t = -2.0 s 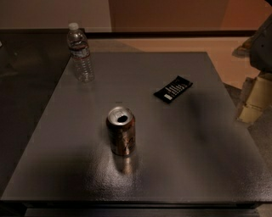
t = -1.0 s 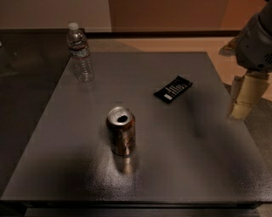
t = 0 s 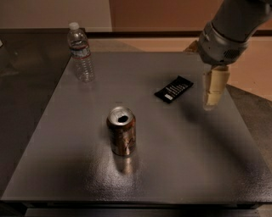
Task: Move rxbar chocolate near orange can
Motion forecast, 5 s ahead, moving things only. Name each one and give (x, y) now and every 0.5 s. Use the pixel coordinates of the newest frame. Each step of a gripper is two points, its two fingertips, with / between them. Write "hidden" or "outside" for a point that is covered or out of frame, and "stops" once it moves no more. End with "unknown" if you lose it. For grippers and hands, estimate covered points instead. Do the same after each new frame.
black rxbar chocolate bar: (173, 89) (173, 89) (173, 89) (173, 89) (173, 89) (173, 89) (173, 89) (174, 90) (174, 91) (184, 109) (184, 109)
robot gripper: (208, 108)/(184, 53) (199, 106)/(173, 56) (192, 105)/(162, 62) (188, 105)/(156, 68) (188, 106)/(155, 71) (191, 106)/(159, 71) (189, 103)/(165, 77) (182, 96)/(170, 81) (181, 92)/(173, 84) (178, 88)/(176, 86) (180, 90)/(178, 88)

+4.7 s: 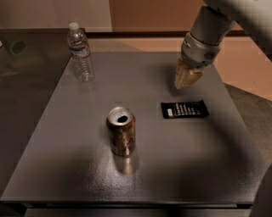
black rxbar chocolate bar: (184, 109) (184, 109) (184, 109) (184, 109) (184, 109) (184, 109) (184, 109) (184, 109) (184, 113) (182, 119) (176, 124)
robot gripper: (179, 88)/(176, 86) (181, 92)/(179, 89) (186, 99)/(181, 89) (193, 109)/(184, 87) (200, 119)/(186, 85) (205, 127)/(187, 80) (201, 129)/(186, 87) (195, 126)/(185, 97) (191, 120)/(185, 105) (188, 116)/(184, 110) (181, 117)/(178, 114)

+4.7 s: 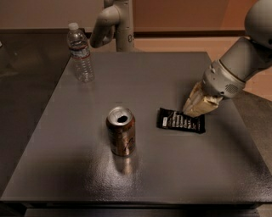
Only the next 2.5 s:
black rxbar chocolate bar: (181, 121) (173, 125) (165, 130) (159, 134) (157, 135) (156, 136)
robot gripper: (187, 115)/(184, 111) (178, 118)/(175, 115) (170, 122)/(167, 118) (163, 125)/(160, 120) (162, 129)/(157, 118) (160, 132)/(155, 117)

